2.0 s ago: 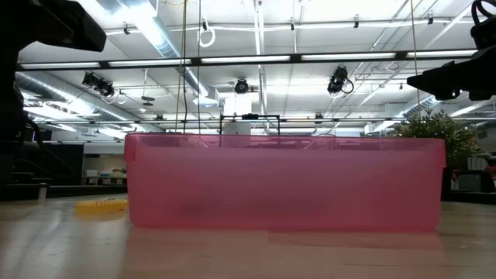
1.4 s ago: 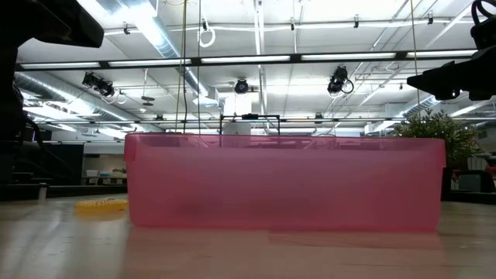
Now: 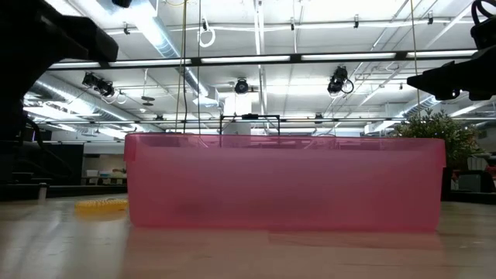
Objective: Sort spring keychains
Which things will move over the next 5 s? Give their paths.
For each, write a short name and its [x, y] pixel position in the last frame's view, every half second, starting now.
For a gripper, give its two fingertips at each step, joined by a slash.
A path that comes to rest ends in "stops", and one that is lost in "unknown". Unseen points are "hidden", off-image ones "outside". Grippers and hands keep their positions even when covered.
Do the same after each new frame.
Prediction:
yellow spring keychain: hidden hidden hidden hidden hidden hidden hidden [11, 229] [124, 110] [191, 91] hidden
robot's left gripper: outside outside outside [2, 207]/outside [10, 206]/outside outside outside outside [139, 80]/[139, 80] [210, 74]/[210, 74] [212, 95]/[217, 98]

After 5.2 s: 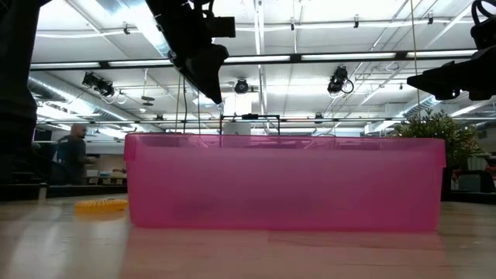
robot's left gripper: [210, 94]/[218, 100] [208, 100]/[214, 103] [194, 109]/[197, 106] [163, 111]/[163, 106] [142, 109]/[126, 99] [168, 108]/[162, 100] [136, 110]/[135, 97] [130, 115]/[131, 106] [131, 115]/[135, 107] [114, 111]/[117, 99] [120, 112]/[119, 100]

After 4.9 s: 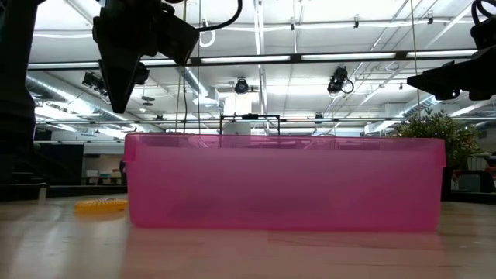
robot's left gripper: [120, 112]/[120, 100] [118, 109]/[115, 98] [125, 112]/[122, 102] [126, 116]/[126, 108] [126, 118]/[127, 112] [118, 125]/[120, 122] [117, 125]/[118, 121] [123, 126]/[125, 123] [134, 128]/[135, 127] [138, 129]/[140, 128] [143, 130]/[145, 129]

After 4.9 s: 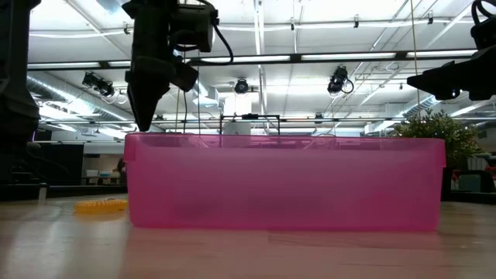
robot's left gripper: [143, 130]/[145, 129] [144, 131]/[147, 131] [145, 132]/[149, 132] [148, 133]/[148, 132] [153, 132]/[150, 133] [154, 132]/[151, 133] [156, 132]/[153, 133] [156, 133]/[154, 132] [161, 134]/[159, 133] stops

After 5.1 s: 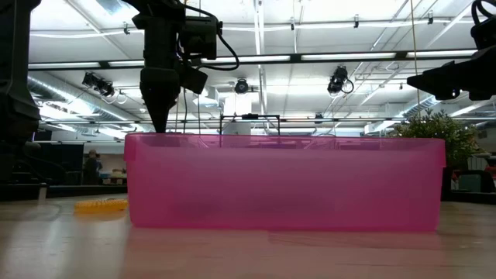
robot's left gripper: [161, 134]/[160, 133] [160, 134]/[160, 133] [152, 134]/[152, 133] [152, 134]/[152, 133] [151, 134]/[152, 132] [147, 142]/[149, 141] [153, 151]/[155, 150] [156, 160]/[159, 161] [157, 164]/[161, 164] [161, 168]/[166, 169] [164, 172]/[168, 173]

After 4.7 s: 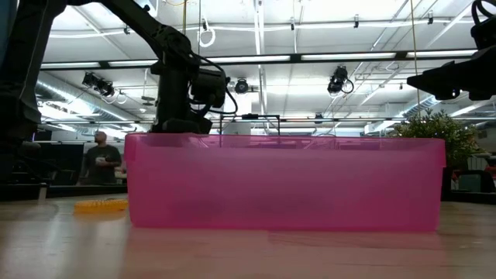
pink plastic bin: [285, 182] [285, 182] [285, 182] [285, 182] [285, 182] [285, 182] [285, 182] [286, 183] [287, 183] [291, 182] [321, 184]
clear plastic container: hidden hidden hidden hidden hidden hidden hidden [238, 103] [250, 96] [284, 111] hidden
robot's left gripper: [163, 172]/[168, 173] [163, 172]/[168, 173] [158, 172]/[161, 173] [156, 172]/[156, 173] [157, 172]/[157, 173] [160, 179]/[160, 180] [159, 180]/[160, 181] [152, 195]/[152, 198] [149, 196]/[150, 199] [149, 194]/[150, 196] [163, 175]/[166, 175]

